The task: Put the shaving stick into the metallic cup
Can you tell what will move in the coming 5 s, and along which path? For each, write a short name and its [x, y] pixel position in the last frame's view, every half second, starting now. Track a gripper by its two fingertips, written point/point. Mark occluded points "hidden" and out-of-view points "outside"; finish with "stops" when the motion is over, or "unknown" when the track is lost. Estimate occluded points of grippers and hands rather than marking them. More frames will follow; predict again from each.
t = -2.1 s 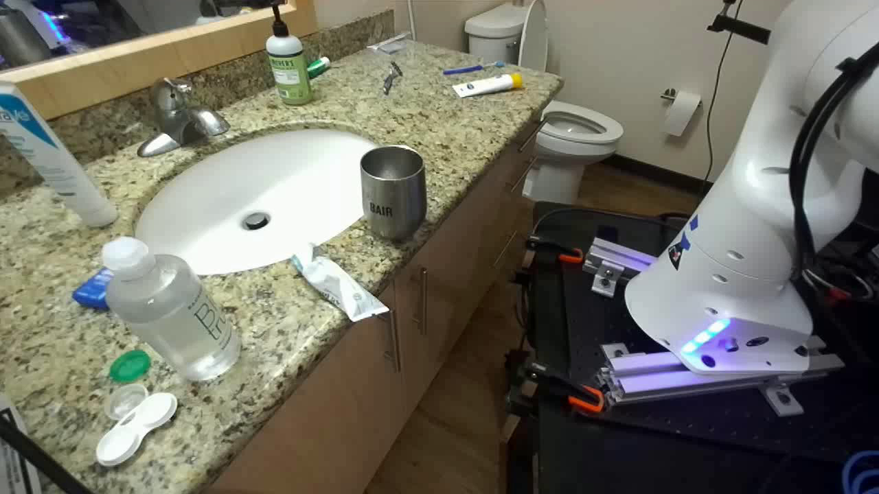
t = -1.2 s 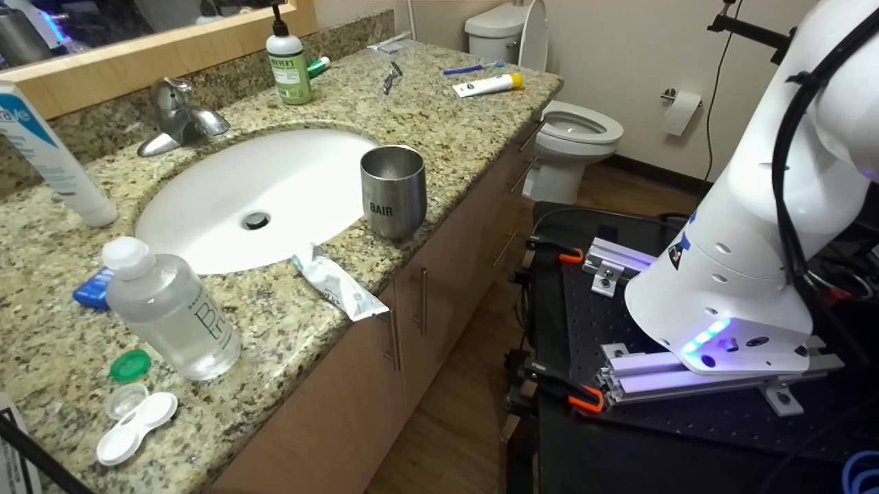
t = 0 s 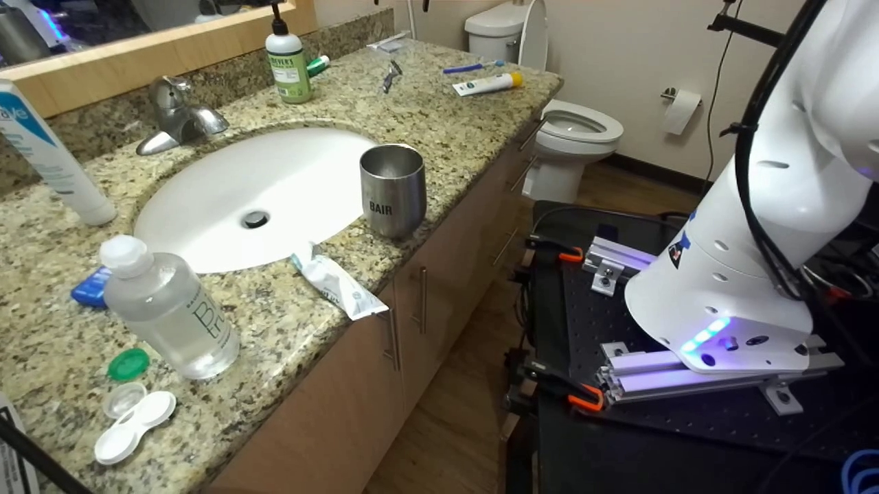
dark blue shaving razor: [390, 78] [390, 78] [390, 78] [390, 78] [390, 78] [390, 78] [391, 78] [399, 79] [398, 75] [364, 47] [350, 34]
gripper: [423, 8]/[379, 3] [411, 23]/[372, 9] [408, 33]/[370, 21] [410, 63]/[375, 54] [417, 69]/[383, 61] [419, 74]/[386, 67] [421, 81]/[393, 75] [413, 79]/[402, 76] [403, 75]/[399, 74] [361, 31]/[355, 30] [337, 13]/[331, 12]

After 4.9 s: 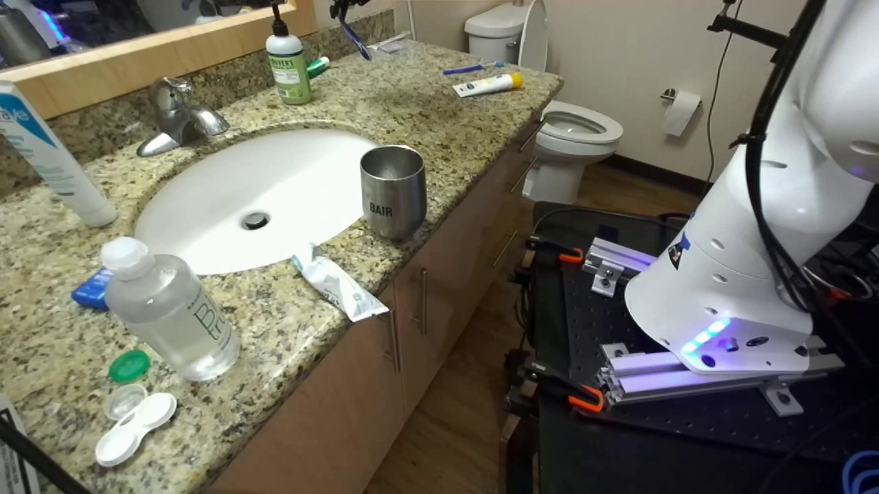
dark blue shaving razor: [352, 36] [341, 23] [342, 5] [301, 11] [286, 28] [316, 54] [329, 65] [341, 76] [350, 93] [353, 102] [354, 112]
gripper: [340, 15]/[334, 13] outside outside outside outside [295, 34]/[293, 33] [299, 50]/[296, 48] [308, 51]/[305, 49] [320, 72]/[317, 71] [322, 83]/[319, 81] [322, 85]/[319, 83]

